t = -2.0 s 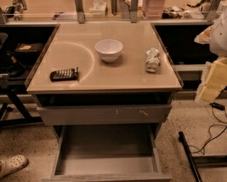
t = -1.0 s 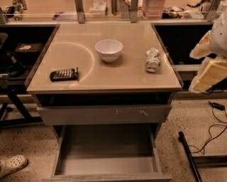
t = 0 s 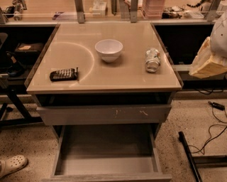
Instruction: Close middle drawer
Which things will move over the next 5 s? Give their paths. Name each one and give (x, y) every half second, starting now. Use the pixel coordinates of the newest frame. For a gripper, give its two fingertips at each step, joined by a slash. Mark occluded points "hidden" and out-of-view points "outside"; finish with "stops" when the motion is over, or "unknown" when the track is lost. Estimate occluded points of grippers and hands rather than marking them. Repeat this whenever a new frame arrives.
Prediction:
robot gripper: (192, 68)/(190, 73) (190, 101)/(190, 107) (183, 145)/(185, 152) (181, 178)/(184, 181) outside outside outside outside outside outside outside

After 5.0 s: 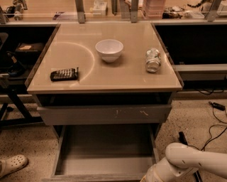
grey wooden drawer: (107, 154) (107, 154) (107, 151) (107, 149) (107, 148) (107, 148) (107, 148) (107, 148) (107, 148) (107, 144) (107, 140)
robot gripper: outside outside outside (141, 175)/(139, 181) outside outside (128, 180)/(130, 181) (128, 179)/(129, 181) (127, 178)/(128, 181) (130, 171)/(130, 181) (133, 163)/(131, 181)

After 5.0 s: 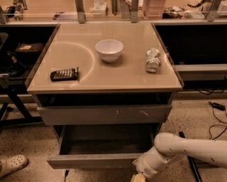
grey wooden drawer: (107, 140) (107, 139) (107, 139) (107, 139) (107, 139) (107, 139) (107, 139) (107, 137) (107, 134) (107, 130) (107, 129)
robot gripper: (133, 163)/(131, 181) (132, 165)/(130, 181) (128, 172)/(128, 181) (126, 174)/(126, 178) (126, 167)/(127, 171) (125, 163)/(127, 166) (125, 161)/(127, 164) (126, 159)/(127, 165) (130, 153)/(126, 170) (133, 147)/(125, 175) (131, 149)/(123, 174)

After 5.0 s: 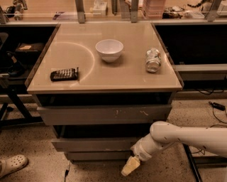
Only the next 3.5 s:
robot gripper: (131, 149)/(123, 174) (127, 154)/(125, 166) (124, 156)/(126, 159) (123, 151)/(125, 154) (122, 147)/(124, 150) (121, 145)/(124, 148) stops

